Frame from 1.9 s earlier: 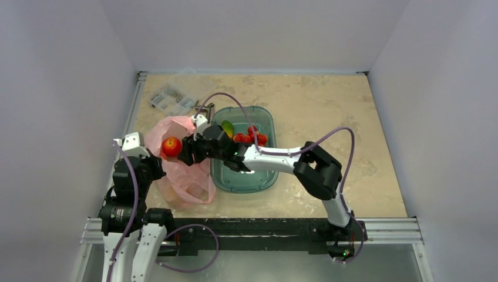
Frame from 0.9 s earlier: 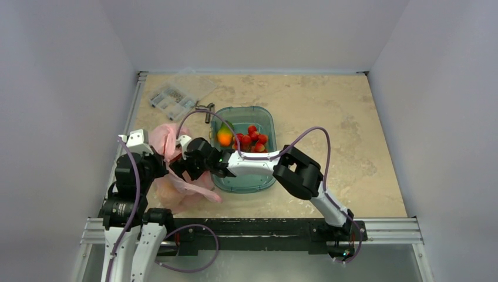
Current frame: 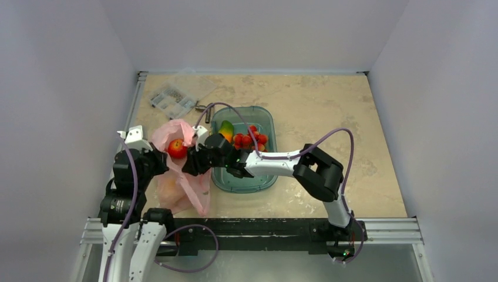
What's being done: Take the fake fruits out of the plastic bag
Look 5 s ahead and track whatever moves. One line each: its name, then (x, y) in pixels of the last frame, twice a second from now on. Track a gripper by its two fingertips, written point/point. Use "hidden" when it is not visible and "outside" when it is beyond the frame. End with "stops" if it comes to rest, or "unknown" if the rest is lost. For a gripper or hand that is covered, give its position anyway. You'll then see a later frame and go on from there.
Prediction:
red apple: (177, 149) (177, 149) (176, 152) (175, 153) hidden (182, 144) (210, 157) (233, 157) (228, 161) (227, 160) hidden
robot's right gripper: (182, 168)/(186, 165) (172, 148)/(184, 142) (166, 146)/(185, 138) (164, 149)/(179, 142) (166, 146)/(180, 139) (177, 154)/(190, 144) (203, 160)/(215, 149) (232, 166)/(246, 159) (218, 164)/(235, 157) (215, 155)/(234, 148) (184, 164)/(193, 156)

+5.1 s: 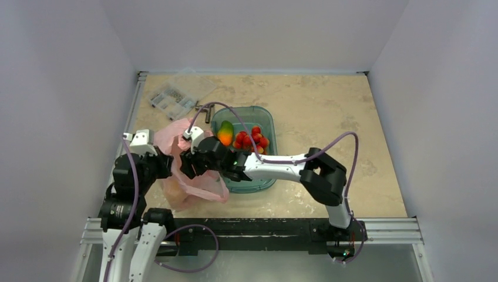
bumpy green fruit: hidden hidden (192, 166) (190, 170) (192, 172) (195, 167) (203, 160) (232, 163) (253, 170) (260, 173) hidden
robot's left gripper: (171, 155)/(171, 155) (179, 129)/(179, 129) (177, 149)/(177, 149) (177, 152)/(177, 152) (177, 152)/(177, 152) (173, 151)/(173, 151) (170, 151)/(170, 151) stops
robot's right gripper: (181, 166)/(189, 159) (177, 164)/(188, 153) (177, 171)/(189, 154) (173, 174)/(184, 157) (178, 170)/(184, 162) (174, 151)/(179, 147) (191, 149)/(196, 145) (221, 153)/(226, 149) (244, 160)/(249, 156) (242, 162)/(256, 154) (203, 155)/(212, 147)

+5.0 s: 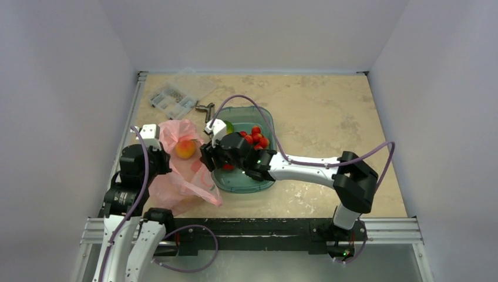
orange-pink peach: (185, 149) hidden hidden hidden hidden (178, 160) (189, 159) (214, 159) hidden hidden (234, 179)
robot's right gripper: (201, 155)/(210, 148) (179, 158)/(185, 151) (177, 150)/(189, 140) (174, 148)/(189, 136) (177, 147)/(189, 137) (172, 153)/(184, 142) (182, 162)/(193, 150) (210, 168)/(222, 156) (229, 170)/(242, 159) (228, 179)/(240, 168) (220, 175)/(236, 160)

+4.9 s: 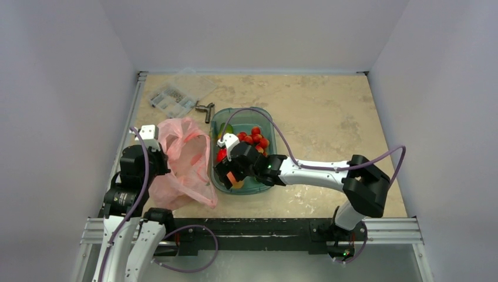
pink plastic bag: (181, 164) (181, 164) (182, 166) (182, 170) (182, 172) (181, 166) (184, 147) (184, 149) (184, 147) (183, 150) (175, 156)
red apple: (226, 157) (226, 159) (226, 160) hidden hidden (226, 160) hidden (238, 150) (238, 150) (238, 150) hidden
yellow lemon: hidden hidden hidden hidden (194, 201) (189, 196) (180, 161) (176, 158) hidden (186, 156) (179, 168)
green-orange mango: (226, 135) (226, 135) (226, 135) (226, 135) (226, 135) (226, 135) (238, 130) stops
robot's left gripper: (166, 155)/(166, 155) (166, 155)/(166, 155) (166, 155)/(166, 155) (166, 153)/(166, 153) (166, 153)/(166, 153) (168, 139)/(168, 139) (171, 150)/(171, 150) (162, 152)/(166, 151) (156, 175)/(175, 162) (178, 173)/(178, 173) (170, 171)/(170, 171)
robot's right gripper: (220, 176)/(236, 161) (198, 163)/(206, 154) (177, 163)/(184, 154) (179, 179)/(189, 163) (186, 195)/(194, 177) (179, 168)/(193, 155) (174, 167)/(185, 153) (174, 171)/(187, 156) (171, 160)/(186, 151) (177, 166)/(192, 160) (170, 155)/(185, 145)

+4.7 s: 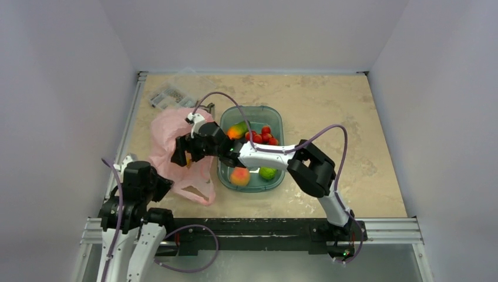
pink plastic bag: (182, 153) (169, 159) (178, 159) (181, 160) (175, 169) (175, 169) (174, 162) (173, 155) (171, 152) stops
yellow lemon: (186, 158) (172, 176) (177, 169) (180, 167) (178, 175) (180, 176) (197, 171) (216, 165) (238, 164) (252, 170) (259, 174)
robot's left gripper: (171, 181)/(171, 181) (175, 144)/(175, 144) (175, 174)/(175, 174) (176, 180)/(176, 180) (178, 181)/(178, 181) (177, 181)/(177, 181) (177, 169)/(177, 169) (160, 158)/(164, 157) (142, 157)/(163, 151) (133, 158)/(156, 150) (128, 161)/(151, 152)
robot's right gripper: (171, 157)/(186, 149) (177, 158)/(193, 150) (179, 156)/(197, 147) (172, 162)/(185, 146) (162, 172)/(175, 154) (170, 167)/(176, 160) (176, 142)/(183, 136) (192, 146)/(199, 140) (223, 150)/(231, 144) (243, 158)/(251, 153) (244, 162)/(252, 156)

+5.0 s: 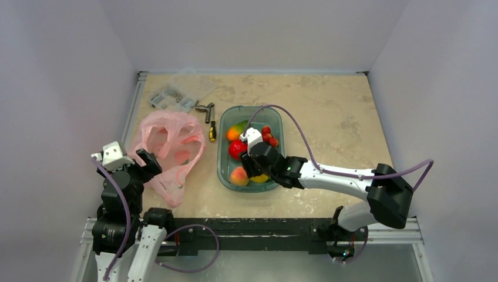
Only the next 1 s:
robot's left gripper: (128, 161)/(151, 152) (133, 158)/(156, 150) (136, 152)/(158, 146)
robot's right gripper: (244, 162)/(253, 157) (243, 164)/(262, 152) (275, 132)/(301, 126)

